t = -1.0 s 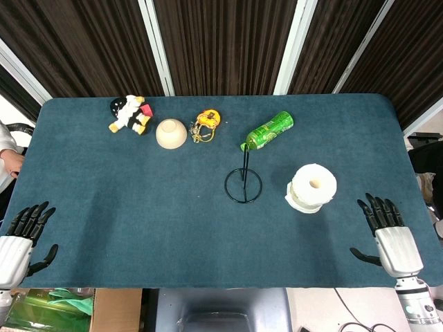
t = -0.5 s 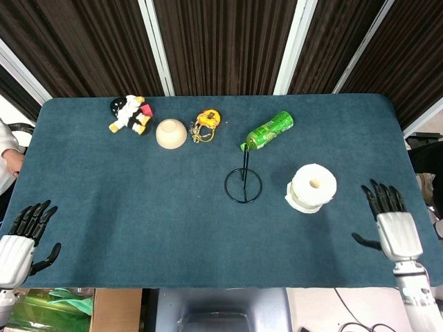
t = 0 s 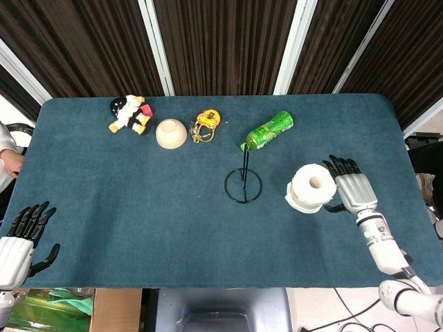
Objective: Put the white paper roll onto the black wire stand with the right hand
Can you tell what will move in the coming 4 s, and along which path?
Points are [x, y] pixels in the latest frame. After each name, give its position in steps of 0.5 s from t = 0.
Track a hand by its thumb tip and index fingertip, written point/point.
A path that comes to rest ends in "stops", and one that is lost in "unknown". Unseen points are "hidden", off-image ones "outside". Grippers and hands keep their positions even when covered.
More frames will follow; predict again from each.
white paper roll: [311, 188] [311, 188] [313, 177] [295, 150] [274, 139] [258, 144] [255, 158] [249, 180] [244, 178]
left robot hand: [58, 244]/[55, 208] [55, 241]/[52, 205] [57, 241]/[54, 205] [62, 241]/[61, 205] [65, 240]/[64, 205] [65, 241]/[65, 205] [64, 243]/[64, 207] [66, 241]/[66, 206] [64, 238]/[63, 202]
right robot hand: [324, 206]/[323, 161] [316, 207]/[313, 162] [317, 196]/[319, 152] [300, 175]/[307, 119] [278, 163]/[283, 107] [262, 166]/[265, 114] [263, 172]/[265, 121] [285, 184]/[286, 126] [338, 226]/[344, 175]

